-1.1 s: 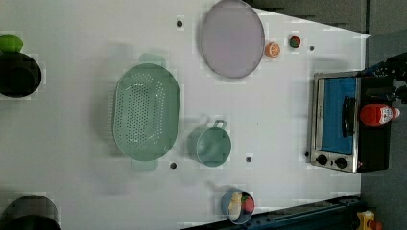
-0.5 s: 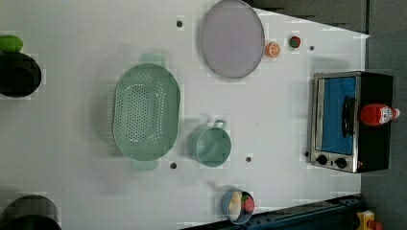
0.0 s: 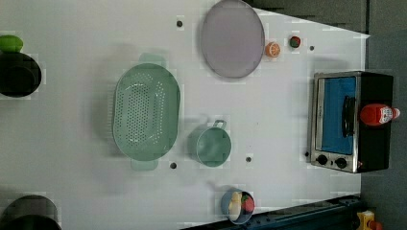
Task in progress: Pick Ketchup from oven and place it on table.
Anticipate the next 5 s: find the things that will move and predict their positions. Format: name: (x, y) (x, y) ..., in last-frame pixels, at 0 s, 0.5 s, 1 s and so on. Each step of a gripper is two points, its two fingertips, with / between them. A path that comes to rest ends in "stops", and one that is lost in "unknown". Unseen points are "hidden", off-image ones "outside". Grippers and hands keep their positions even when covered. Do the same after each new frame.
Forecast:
red ketchup bottle: (378, 114) (378, 114) (379, 114) (379, 114) (379, 113) (392, 109) (400, 98) (380, 69) (314, 91) (287, 105) (277, 115)
black robot gripper: outside outside outside (380, 100)/(376, 127) (381, 102)/(377, 125) outside outside (367, 66)/(380, 73) (298, 92)/(310, 96) (272, 106)/(284, 110) (263, 114)/(276, 118)

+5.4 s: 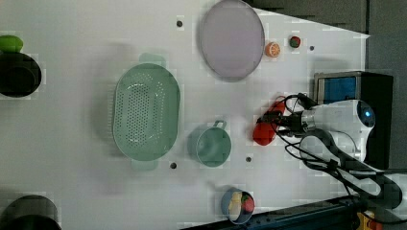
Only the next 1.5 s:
black robot gripper: (258, 120)/(270, 125) (311, 93)/(324, 115) (371, 74)/(379, 104) outside

